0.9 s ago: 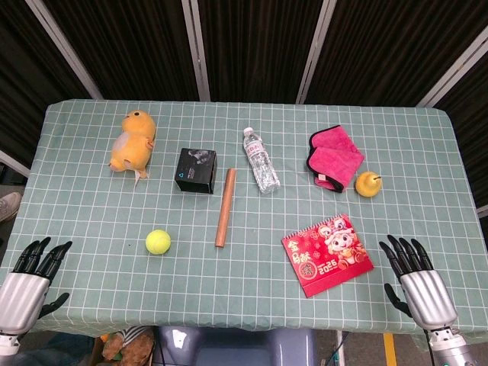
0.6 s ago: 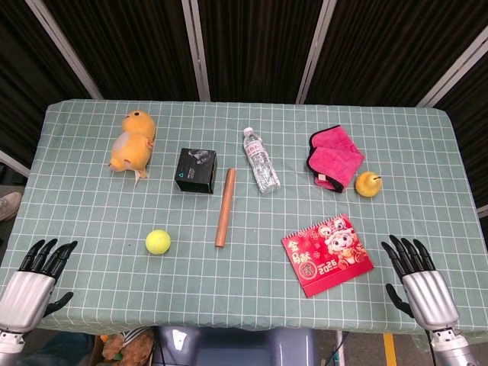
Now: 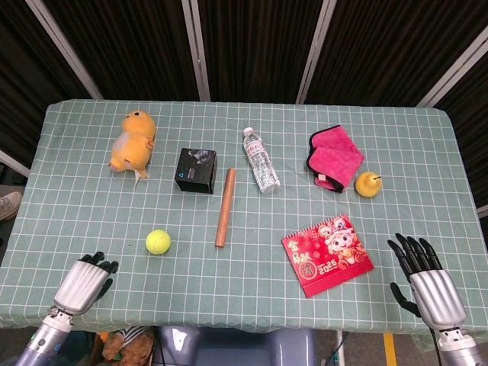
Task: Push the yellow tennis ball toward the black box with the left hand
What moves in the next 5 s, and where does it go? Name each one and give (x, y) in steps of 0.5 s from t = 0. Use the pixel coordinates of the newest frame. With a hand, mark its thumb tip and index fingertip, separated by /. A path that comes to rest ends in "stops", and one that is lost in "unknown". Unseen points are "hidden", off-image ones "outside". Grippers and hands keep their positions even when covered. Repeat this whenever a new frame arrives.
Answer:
yellow tennis ball: (158, 242) (158, 242) (158, 242) (158, 242) (159, 241) (162, 231) (164, 228) (168, 223) (172, 214) (173, 206) (176, 200)
left robot hand: (111, 281)/(115, 269) (147, 290)/(153, 276) (151, 287)/(155, 276) (146, 280)/(149, 271) (152, 272)/(155, 262) (156, 265)/(160, 252) (159, 259)/(164, 246) (162, 254)/(167, 240) (165, 247)/(170, 233) (169, 240)/(173, 225) (171, 234)/(176, 220)
right robot hand: (393, 284)/(389, 241) (394, 284)/(390, 240) (400, 282)/(399, 237) (400, 281)/(400, 237) (403, 281)/(403, 236) (405, 280)/(406, 235) (406, 280)/(406, 236) stops

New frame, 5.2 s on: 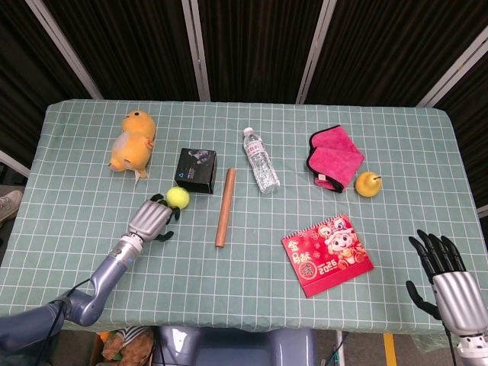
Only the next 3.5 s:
yellow tennis ball: (178, 198) (183, 197) (194, 189) (200, 184) hidden hidden hidden hidden
left robot hand: (172, 233)/(177, 218) (173, 230)/(178, 217) (175, 228)/(186, 204) (179, 225)/(191, 193) (180, 217)/(193, 185) (183, 216)/(195, 183) (147, 247)/(160, 203) (84, 290)/(83, 239)
right robot hand: (408, 281)/(409, 237) (408, 283)/(409, 239) (406, 287)/(406, 242) (406, 294)/(406, 248) (402, 300)/(401, 255) (405, 304)/(404, 259) (400, 306)/(397, 262) (406, 293)/(404, 248)

